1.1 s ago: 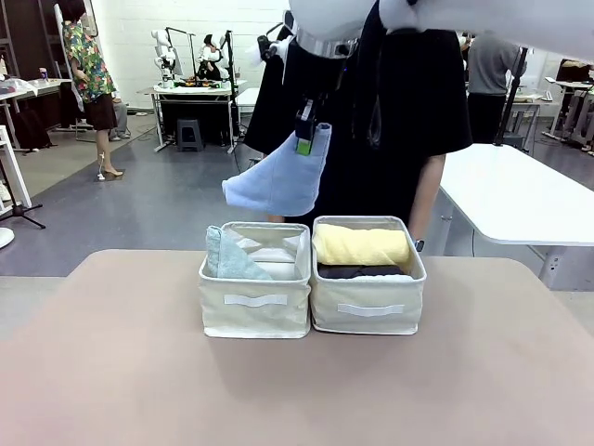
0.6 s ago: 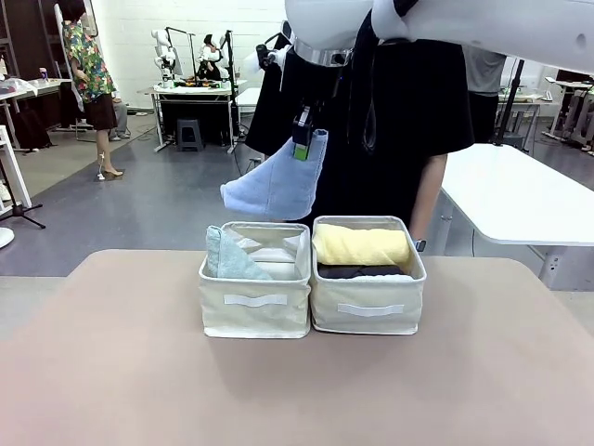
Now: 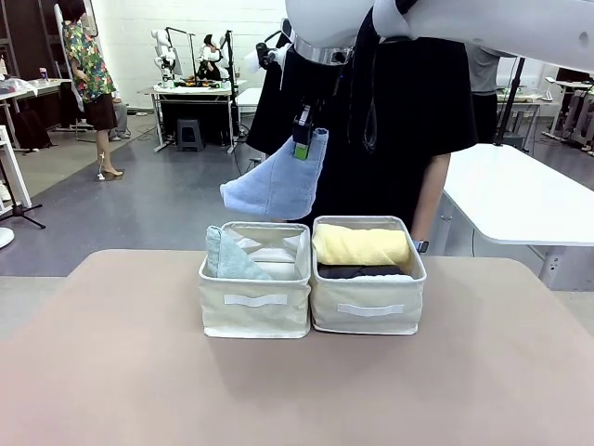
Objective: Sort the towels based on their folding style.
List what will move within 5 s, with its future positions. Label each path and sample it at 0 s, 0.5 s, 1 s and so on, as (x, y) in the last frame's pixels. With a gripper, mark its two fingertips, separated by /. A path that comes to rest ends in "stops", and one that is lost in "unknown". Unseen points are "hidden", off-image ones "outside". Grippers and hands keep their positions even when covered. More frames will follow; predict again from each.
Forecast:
blue triangle-folded towel: (280, 183) (281, 198) (271, 216) (272, 232) (273, 247) (269, 257) (270, 263) stops
robot's right gripper: (303, 154)/(300, 158) (305, 170)/(302, 174) (289, 188)/(287, 191) (291, 204)/(289, 207) (291, 220)/(289, 223) (282, 229)/(280, 232) (280, 245)/(278, 249) (281, 252)/(278, 260) (282, 252)/(278, 266) (282, 248)/(277, 266) (280, 233)/(274, 252)

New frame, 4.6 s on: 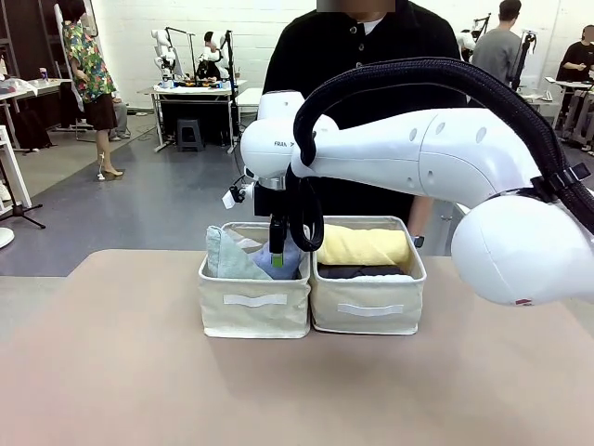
robot's right gripper: (282, 248)/(277, 266) (279, 218)/(272, 237) (287, 174)/(279, 195) (390, 166)/(373, 191) (523, 200)/(498, 225) (521, 197)/(495, 222) (553, 177)/(540, 199) outside outside outside outside

